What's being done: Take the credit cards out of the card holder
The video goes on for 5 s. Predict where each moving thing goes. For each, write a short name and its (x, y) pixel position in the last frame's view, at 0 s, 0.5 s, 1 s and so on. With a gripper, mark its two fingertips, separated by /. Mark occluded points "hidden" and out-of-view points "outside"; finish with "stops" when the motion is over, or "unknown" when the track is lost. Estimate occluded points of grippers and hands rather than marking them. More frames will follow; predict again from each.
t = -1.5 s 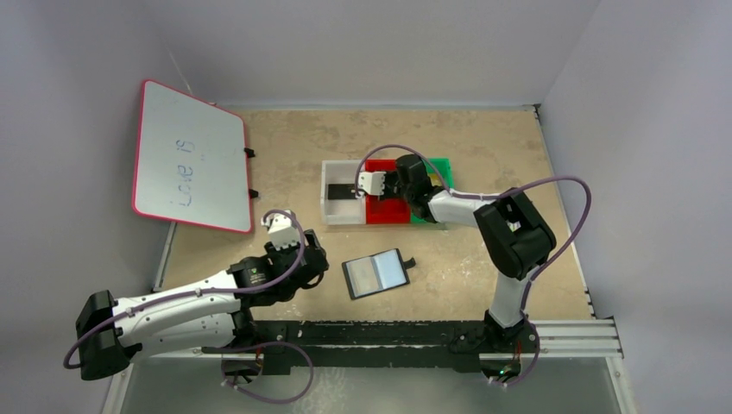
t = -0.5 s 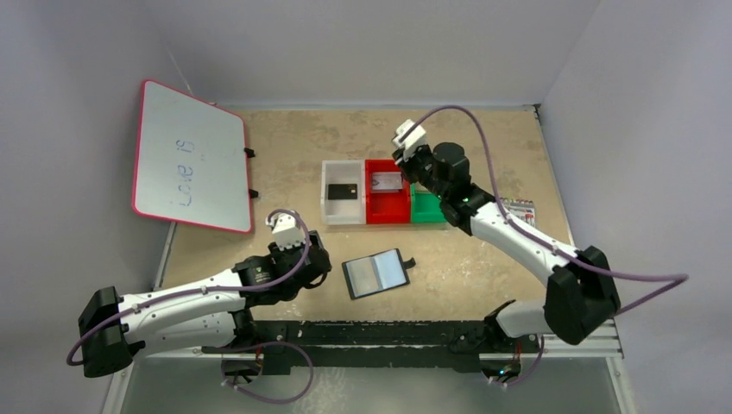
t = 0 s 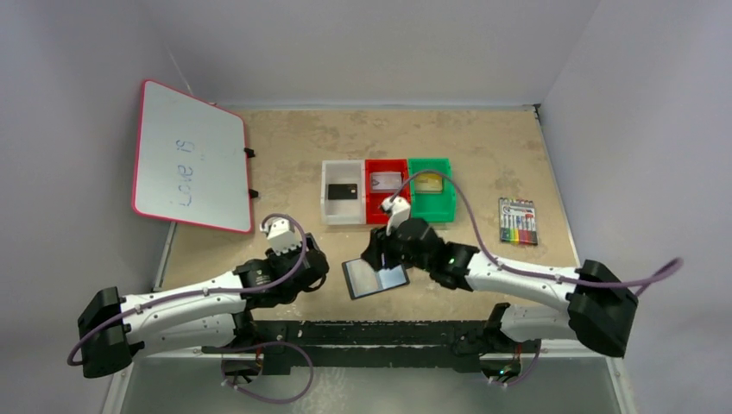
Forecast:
robot's left gripper: (304, 264)/(323, 255) (285, 265)/(302, 253) (283, 265)/(300, 252) (287, 266)/(304, 254) (289, 265)/(306, 253) (290, 265)/(306, 253) (290, 265)/(307, 254) (294, 265)/(311, 254) stops
robot's right gripper: (362, 254)/(375, 247) (350, 286)/(365, 277) (357, 284)/(362, 282) (359, 280)/(359, 280) (357, 285)/(373, 278) (360, 279)/(362, 278) (368, 276)/(368, 276) (391, 266)/(391, 266) (363, 276)/(380, 269) (369, 276)/(374, 274) (377, 267)/(380, 267)

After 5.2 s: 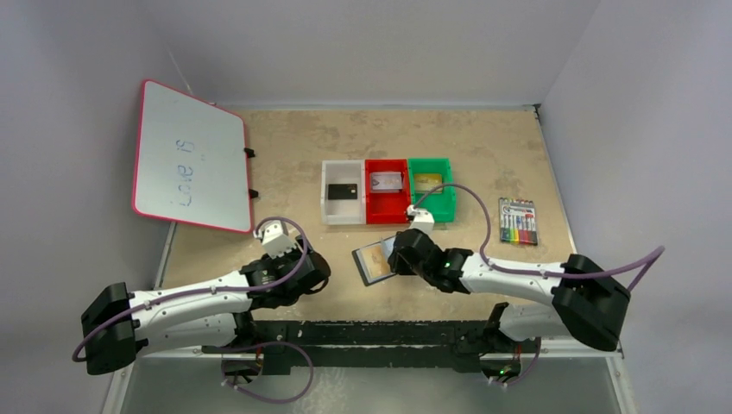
robot's left gripper: (299, 266)/(317, 256) (304, 265)/(322, 256) (314, 263)/(332, 255) (309, 258)/(325, 249) (307, 259)/(323, 249) (306, 260)/(323, 251) (324, 258)/(342, 250) (315, 253)/(332, 244) stops
robot's right gripper: (387, 260)/(393, 260) (414, 254)/(425, 258) (376, 250)/(385, 249) (360, 268)/(372, 263) (368, 268)/(374, 265) (372, 264)/(372, 264) (381, 252)/(387, 251) (367, 270)/(381, 264) (365, 267)/(370, 265) (369, 267)/(369, 267) (385, 254)/(387, 253)

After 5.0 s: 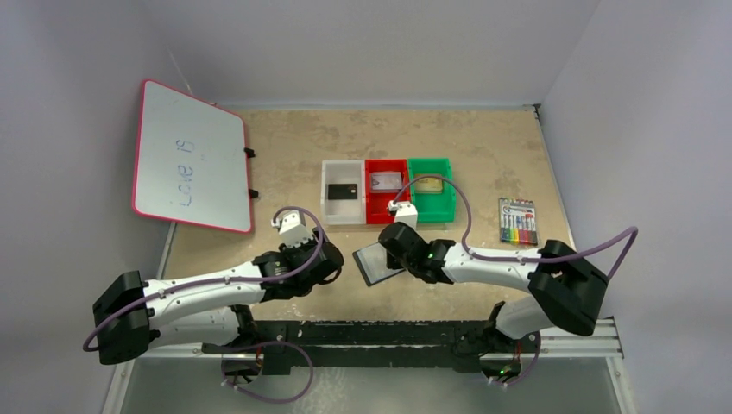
robot's left gripper: (317, 258)/(334, 249) (318, 258)/(335, 249) (318, 258)/(335, 249) (334, 256)/(350, 249) (363, 256)/(379, 250) (387, 251)/(401, 244) (404, 246)/(418, 240) (407, 246)/(420, 241) (369, 230)/(384, 223) (357, 253)/(373, 249) (363, 261)/(375, 259)
robot's right gripper: (385, 254)/(387, 253) (372, 268)/(387, 263) (377, 263)/(377, 263) (388, 251)/(388, 251) (389, 255)/(389, 255) (392, 256)/(393, 256) (420, 247)/(428, 251) (425, 244)/(429, 246) (399, 250)/(403, 250) (384, 255)/(389, 255) (384, 257)/(389, 257)

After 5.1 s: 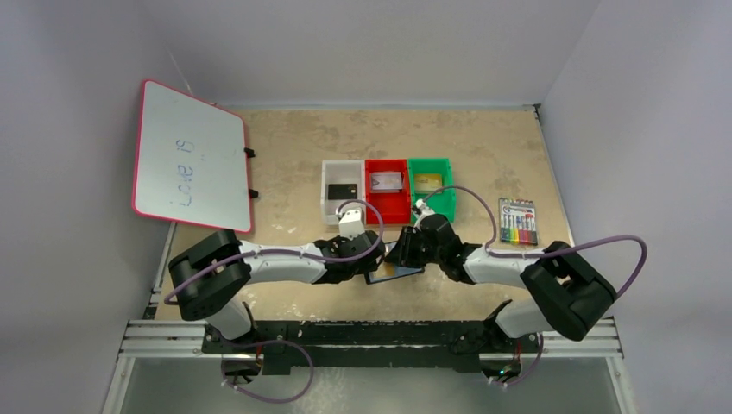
robot's left gripper: (364, 262)/(374, 260) (369, 259)/(373, 258) (371, 260)/(374, 260) (373, 263)/(375, 263) (373, 265)/(373, 265) (367, 262)/(375, 260) (383, 261)/(390, 260) (383, 266)/(387, 265) (386, 269)/(389, 269) (376, 267)/(381, 266) (377, 262)/(384, 261)
robot's right gripper: (385, 258)/(389, 258) (389, 258)/(391, 259) (390, 259)/(392, 260) (394, 257)/(398, 260) (396, 262)/(396, 262) (400, 263)/(400, 263) (401, 263)/(402, 264) (398, 271)/(401, 273) stops

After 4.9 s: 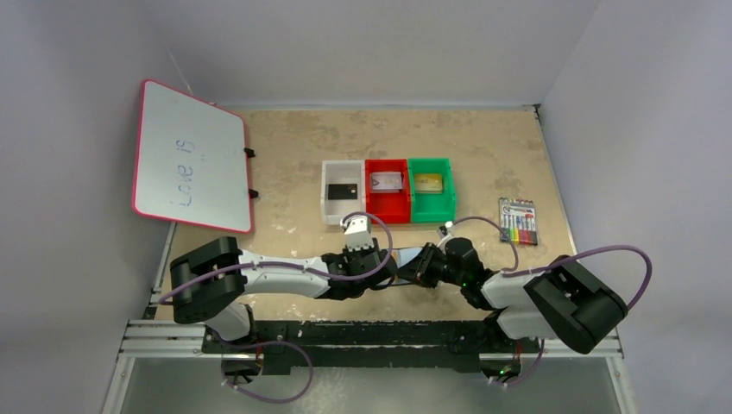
black card holder: (401, 266) (401, 266) (403, 267) (407, 266) (405, 268) (407, 269) (400, 269) (388, 270) stops
gold credit card: (392, 266) (392, 266) (394, 266) hidden (405, 268) (407, 268) (399, 268) (382, 269) stops
robot's left gripper: (375, 263)/(381, 262) (378, 265)/(384, 264) (382, 264)/(387, 263) (381, 263)/(385, 262) (382, 262)/(386, 261) (378, 263)/(383, 262) (366, 263)/(376, 261) (351, 259)/(363, 256) (377, 258)/(387, 255) stops

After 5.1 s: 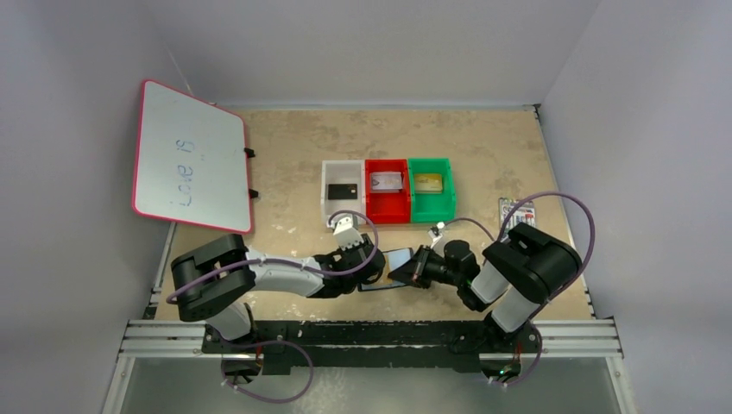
black card holder: (385, 270) (388, 269) (392, 267) (400, 263) stops
gold credit card: (383, 269) (387, 268) (392, 264) (401, 260) (408, 262) (409, 262) (410, 262) (415, 251) (424, 233) (433, 214) (430, 196)
robot's left gripper: (375, 259)/(381, 257) (373, 261)/(379, 259) (368, 265)/(377, 263) (368, 264)/(378, 262) (395, 257)/(403, 255) (391, 260)/(398, 258) (397, 260)/(400, 259) (398, 261)/(400, 261) (395, 261)/(396, 261) (386, 254)/(394, 253) (368, 250)/(381, 247)
robot's right gripper: (389, 275)/(389, 275) (394, 272)/(394, 272) (399, 269)/(399, 269) (411, 262)/(411, 262) (413, 267)/(413, 267) (419, 265)/(419, 265) (412, 268)/(412, 268) (407, 263)/(408, 264) (420, 250)/(420, 250) (437, 221)/(437, 221) (441, 185)/(441, 185)

